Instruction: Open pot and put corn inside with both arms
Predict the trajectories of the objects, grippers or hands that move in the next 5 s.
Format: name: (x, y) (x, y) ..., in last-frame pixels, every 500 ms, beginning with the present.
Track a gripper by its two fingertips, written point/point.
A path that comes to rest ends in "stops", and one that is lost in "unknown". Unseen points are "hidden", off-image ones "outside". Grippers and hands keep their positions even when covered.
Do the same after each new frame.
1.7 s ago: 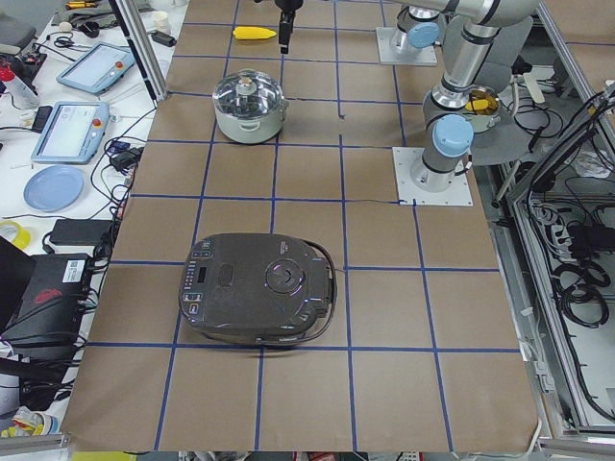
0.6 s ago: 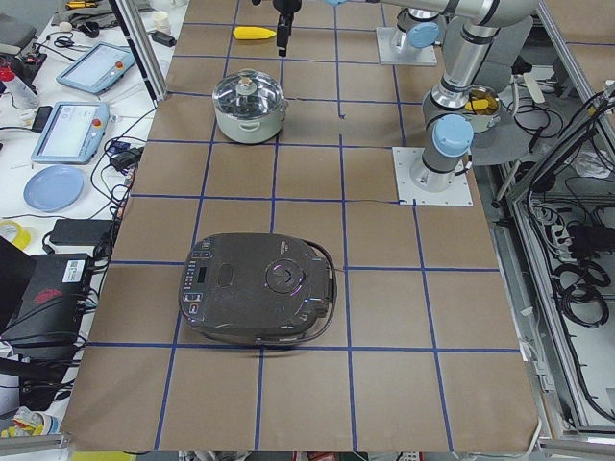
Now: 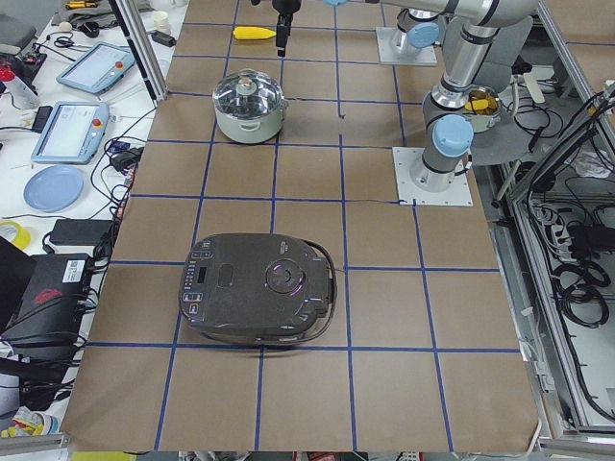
robot's left gripper: (281, 58)/(286, 39) (281, 59)/(285, 40) (282, 59)/(285, 40) (282, 59)/(286, 40) (282, 60)/(286, 40) (283, 59)/(286, 40) (282, 59)/(286, 40) (278, 60)/(282, 40) (278, 61)/(282, 41) (278, 61)/(282, 42) (264, 71)/(268, 51)
robot's right gripper: outside outside outside outside outside outside outside outside outside outside (246, 6)/outside

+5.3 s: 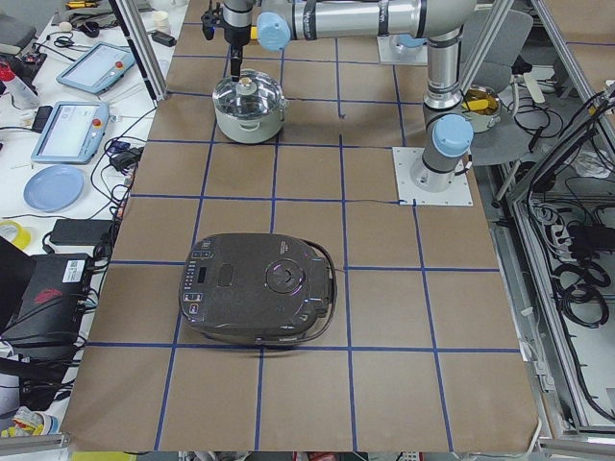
glass pot lid: (247, 93) (247, 93) (247, 93) (247, 93) (244, 90) (238, 95) (244, 150) (250, 191) (258, 196) stops
yellow corn cob: (254, 33) hidden hidden hidden hidden hidden hidden (255, 46) (256, 63) (254, 80) (248, 97)
robot's left gripper: (237, 82)/(239, 63) (232, 90)/(233, 72) (238, 93)/(240, 76) (245, 93)/(247, 79) (242, 88)/(243, 79) (232, 83)/(234, 73) (231, 148)/(235, 137) (250, 194)/(253, 183) (260, 195)/(264, 182) (265, 154)/(270, 131) (281, 80)/(282, 60)
robot's right gripper: (241, 21)/(245, 9) (243, 37)/(246, 25) (246, 42)/(249, 31) (247, 43)/(248, 34) (248, 40)/(247, 35) (246, 29)/(245, 25) (245, 33)/(245, 29) (248, 52)/(249, 48) (253, 72)/(255, 68) (245, 79)/(247, 75) (239, 86)/(245, 78)

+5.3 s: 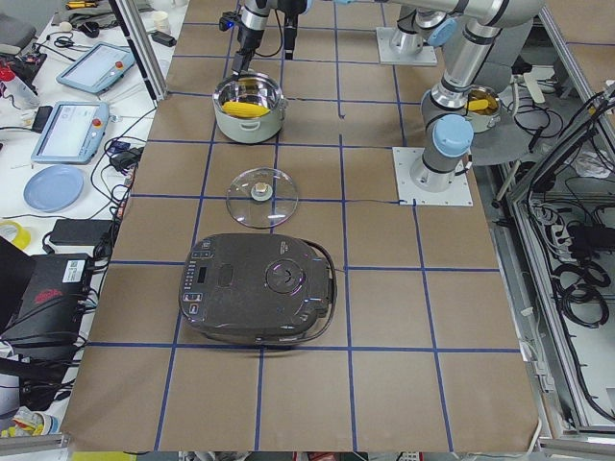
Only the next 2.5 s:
robot's right gripper: (236, 83)/(245, 74) (236, 58)/(242, 47) (248, 17)/(251, 5) outside outside outside

